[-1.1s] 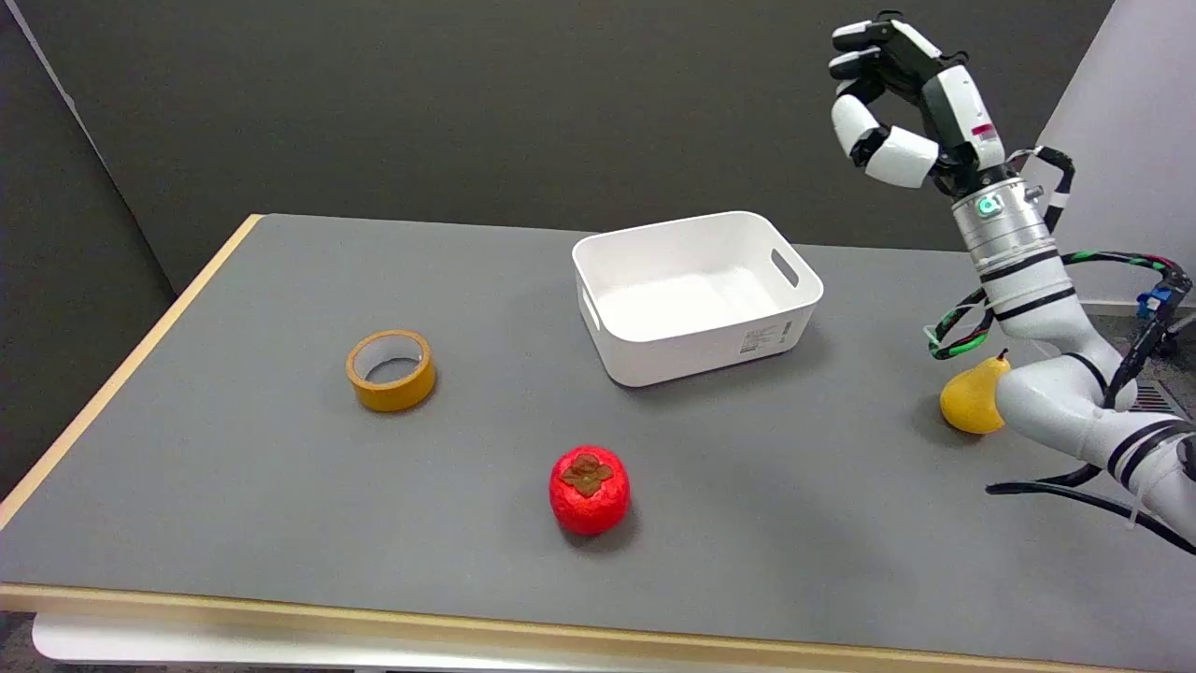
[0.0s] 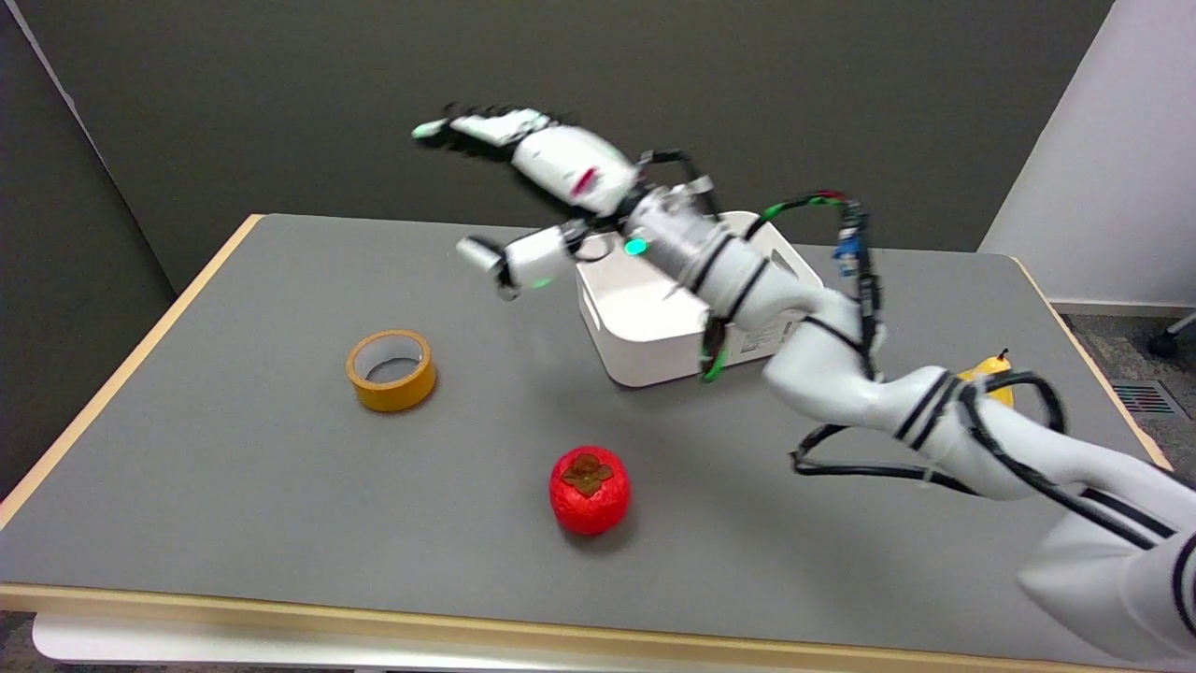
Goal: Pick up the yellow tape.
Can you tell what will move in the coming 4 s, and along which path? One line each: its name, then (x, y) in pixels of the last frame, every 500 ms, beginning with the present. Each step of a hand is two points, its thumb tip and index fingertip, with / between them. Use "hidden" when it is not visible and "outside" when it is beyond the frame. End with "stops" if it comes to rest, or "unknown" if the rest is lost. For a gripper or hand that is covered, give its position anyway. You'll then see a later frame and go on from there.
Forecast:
yellow tape roll: (391, 370) (391, 370) (391, 370) (391, 370) (391, 370) (391, 370) (398, 365) (411, 357) (413, 342)
white five-fingered robot hand: (460, 245)/(415, 133) (383, 345)/(327, 241) (364, 407)/(308, 322) (373, 434)/(320, 356) (383, 423)/(339, 349) (399, 414)/(367, 348) (420, 404)/(399, 354) (441, 391)/(428, 359) (440, 377)/(428, 344)

